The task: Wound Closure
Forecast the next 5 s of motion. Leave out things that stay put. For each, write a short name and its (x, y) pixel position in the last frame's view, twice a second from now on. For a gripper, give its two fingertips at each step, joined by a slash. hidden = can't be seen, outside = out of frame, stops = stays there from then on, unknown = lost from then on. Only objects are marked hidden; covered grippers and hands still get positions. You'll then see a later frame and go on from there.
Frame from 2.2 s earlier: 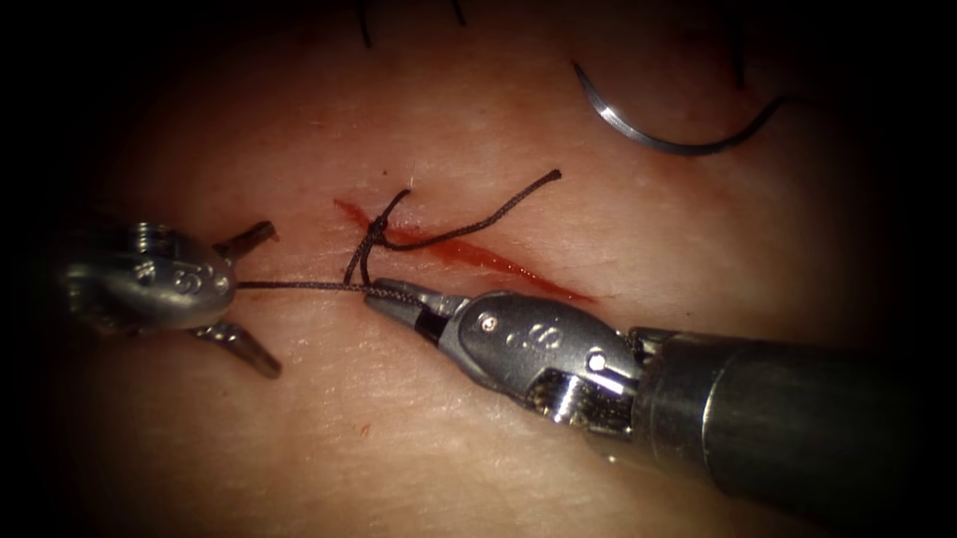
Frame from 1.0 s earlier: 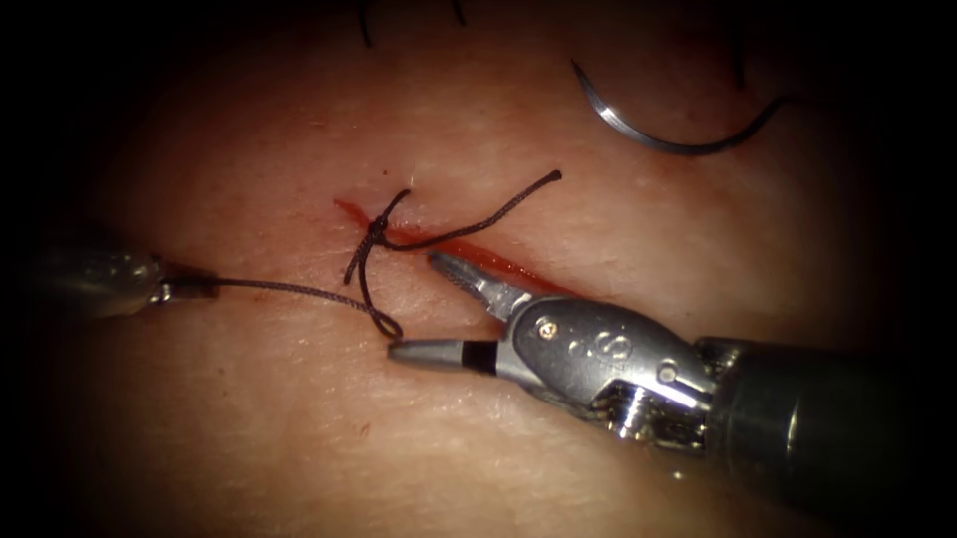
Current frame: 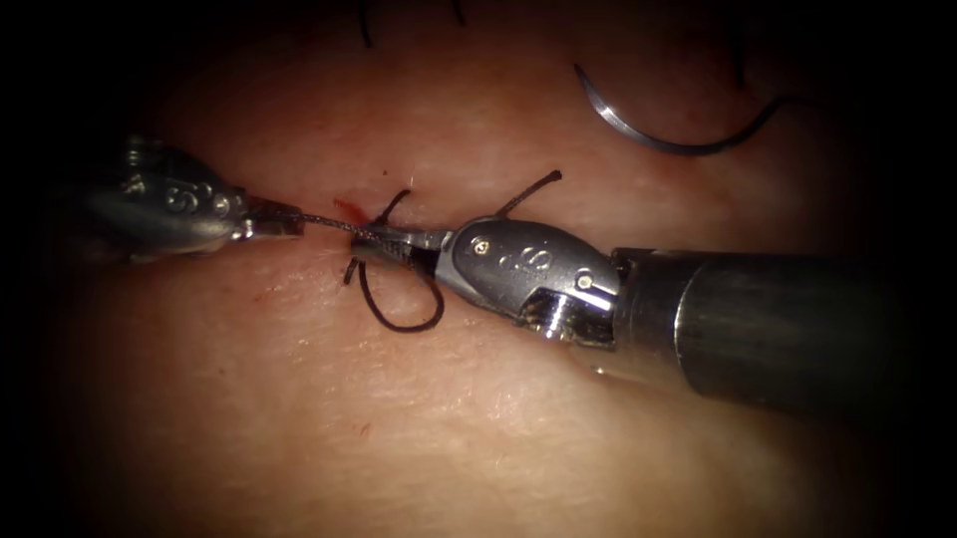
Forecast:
black suture thread: (377, 266) (366, 276) (360, 271) (363, 281) (366, 270) (366, 265) (366, 260) (366, 255) (360, 249) (329, 238) (298, 228)
left gripper: (304, 214)/(302, 230) (395, 218)/(392, 230) (390, 262)/(389, 273) (393, 275)/(392, 285) (404, 264)/(403, 274) (401, 262)/(399, 274) (405, 257)/(404, 271) (412, 251)/(411, 266) (412, 240)/(412, 255) (387, 205)/(385, 220) (362, 170)/(358, 186)
right gripper: (351, 248)/(356, 236) (333, 271)/(338, 257) (353, 266)/(359, 248) (348, 293)/(375, 251) (372, 280)/(443, 230) (394, 247)/(468, 204) (411, 219)/(480, 188) (427, 195)/(492, 174) (431, 181)/(488, 169) (390, 209)/(425, 199) (349, 238)/(362, 229)

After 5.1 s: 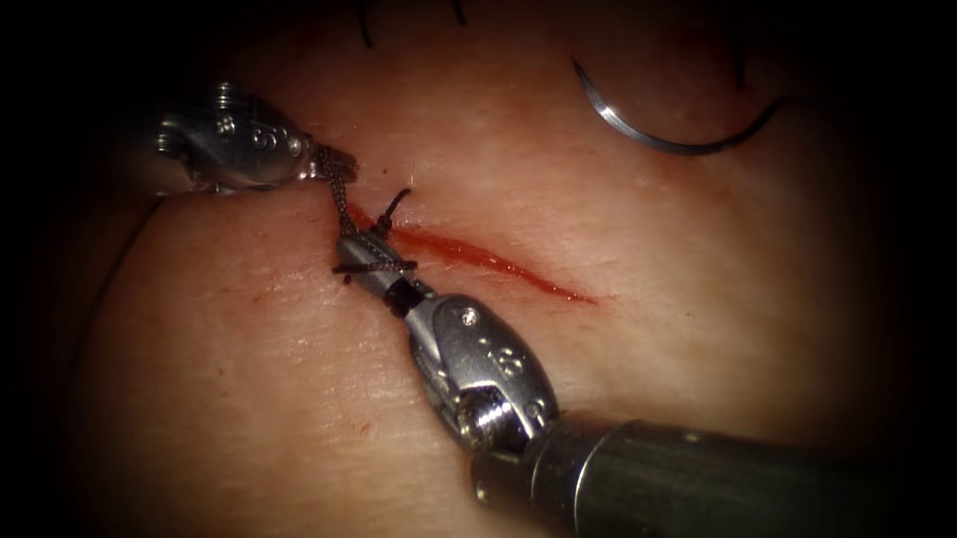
black suture thread: (292, 226) (273, 236) (254, 247) (253, 250) (251, 254) (251, 265) (251, 269) (251, 271) (248, 273) (249, 278) (262, 278)
left gripper: (357, 163)/(353, 179) (363, 85)/(359, 101) (369, 7)/(365, 22) outside outside outside outside outside outside outside outside
right gripper: (341, 244)/(350, 235) (329, 276)/(339, 265) (317, 308)/(327, 294) (306, 310)/(313, 297) (295, 312)/(298, 300) (272, 333)/(277, 320) (263, 351)/(268, 338) (257, 357)/(262, 343) (255, 366)/(261, 352) (277, 393)/(284, 369) (330, 453)/(344, 381)

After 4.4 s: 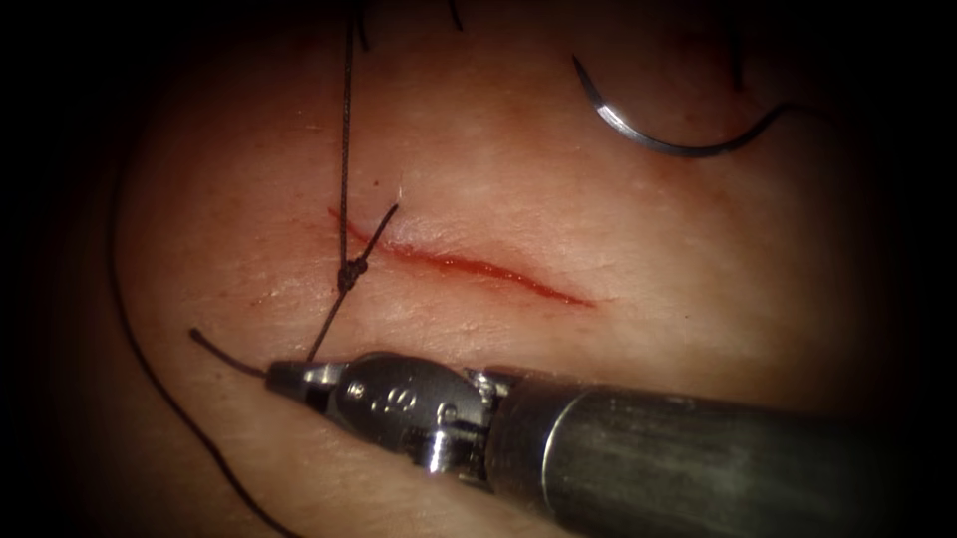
black suture thread: (247, 278) (259, 278) (269, 277) (265, 273) (261, 264) (260, 262) (258, 261) (255, 257) (266, 207) (273, 192) (267, 175)
right gripper: (266, 381)/(272, 366) (319, 441)/(332, 379) (384, 454)/(403, 355) (448, 299)/(474, 210) (337, 240)/(373, 169) (313, 242)/(348, 171) (288, 244)/(323, 173) (266, 237)/(300, 167) (269, 218)/(279, 193) (297, 229)/(316, 175) (435, 216)/(462, 144)

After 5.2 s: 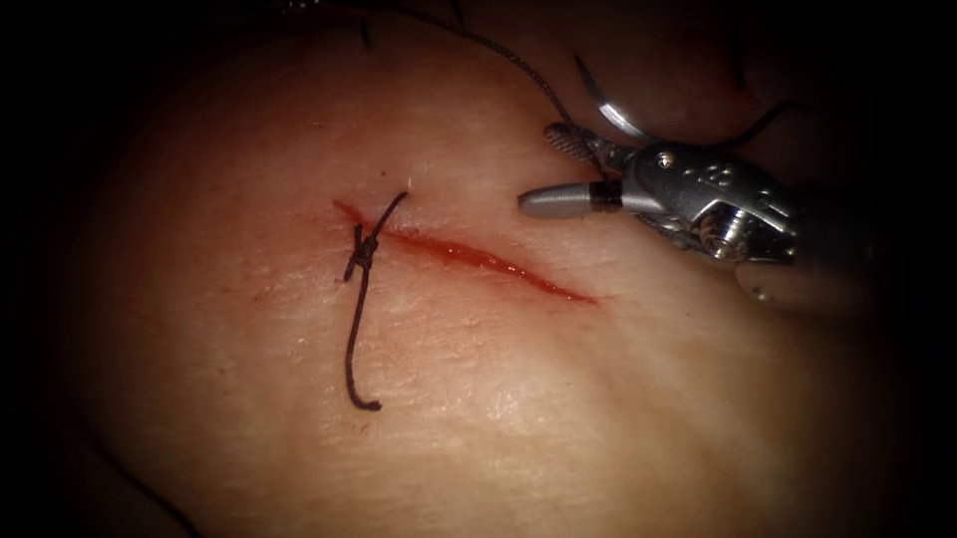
black suture thread: (262, 164) (260, 209) (256, 199) (250, 187) (254, 197) stops
left gripper: (386, 0)/(383, 9) (399, 82)/(396, 97) (372, 47)/(378, 98) (328, 19)/(333, 93) (280, 22)/(277, 115) (321, 211)/(329, 369) (353, 357)/(353, 496) (378, 362)/(377, 449) (354, 337)/(354, 358) (353, 277)/(353, 295) (355, 255)/(355, 275)
right gripper: (519, 203)/(546, 131) (622, 188)/(649, 121) (621, 193)/(648, 125) (615, 198)/(642, 129) (601, 203)/(630, 130) (601, 205)/(631, 130) (595, 211)/(624, 136) (569, 234)/(596, 157) (508, 271)/(532, 186) (409, 302)/(429, 212) (331, 312)/(351, 223)

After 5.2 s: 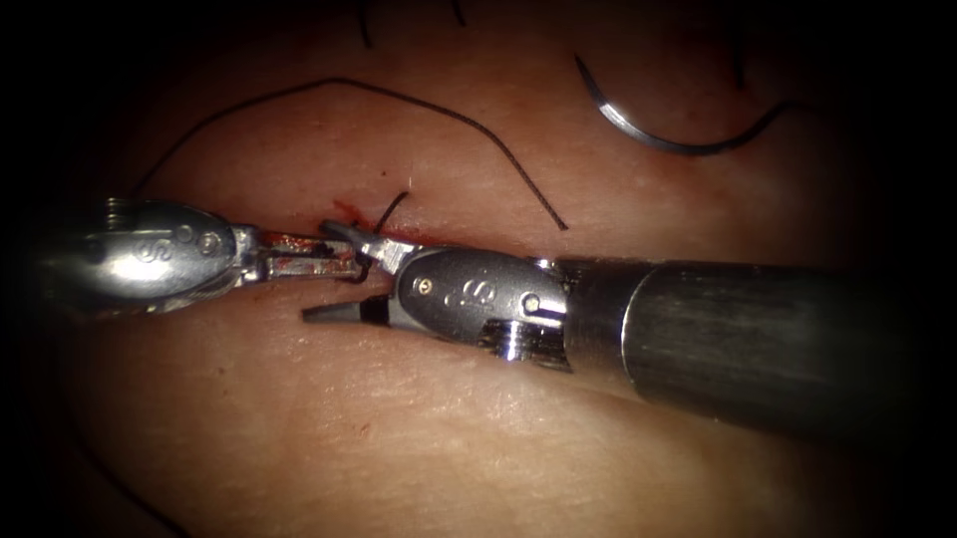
black suture thread: (254, 197) (254, 197) (254, 197) (254, 197) (254, 197) (256, 203) (257, 208) (261, 180) (262, 170) (257, 188) (257, 188)
left gripper: (356, 250)/(356, 272) (358, 247)/(357, 270) (359, 245)/(357, 269) outside outside outside (309, 36)/(326, 130) (316, 15)/(331, 75) (321, 0)/(335, 33) outside (461, 80)/(465, 111)
right gripper: (302, 314)/(323, 226) (259, 308)/(279, 221) (260, 309)/(280, 220) (327, 321)/(348, 225) (393, 332)/(416, 230) (384, 333)/(407, 234) (374, 334)/(398, 238) (379, 339)/(402, 243) (389, 346)/(411, 249) (408, 349)/(430, 252) (485, 338)/(505, 238)

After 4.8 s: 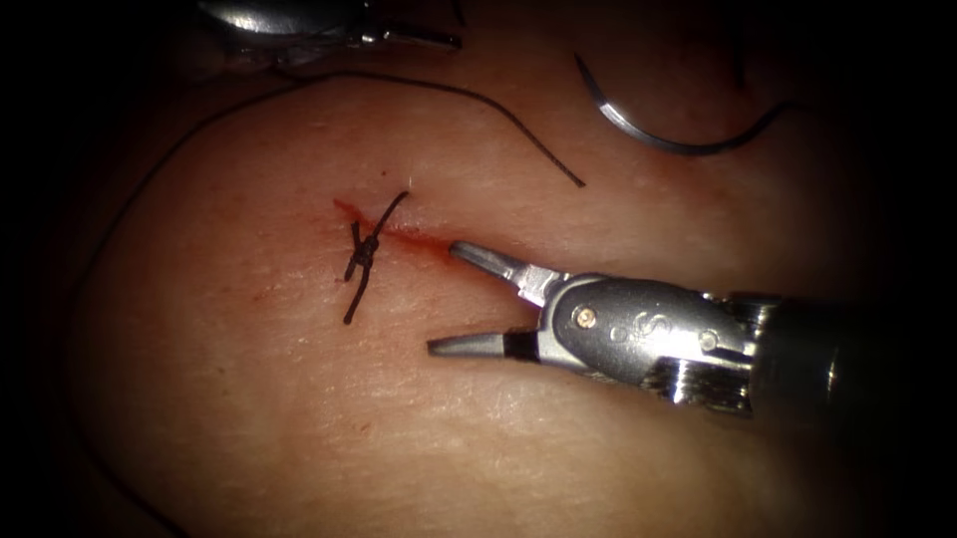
curved suture needle: (649, 130) (649, 130) (649, 130) (649, 130) (649, 130) (649, 130) (661, 121) (607, 144) (553, 167) (499, 190) (504, 205)
left gripper: (456, 34)/(459, 45) (467, 148)/(473, 210) (568, 131)/(576, 218) (655, 123)/(632, 126) (643, 87)/(639, 151) (622, 76)/(615, 140) (624, 126)/(619, 142) (557, 157)/(554, 177) (491, 188)/(489, 212) (425, 220)/(425, 247) (428, 230)/(428, 259)
right gripper: (428, 347)/(450, 247) (571, 326)/(588, 225) (716, 318)/(736, 221) (726, 320)/(744, 222) (721, 321)/(740, 224) (704, 324)/(724, 227) (694, 330)/(710, 232) (668, 285)/(686, 197) (643, 241)/(661, 162) (618, 196)/(637, 127) (543, 176)/(562, 109)

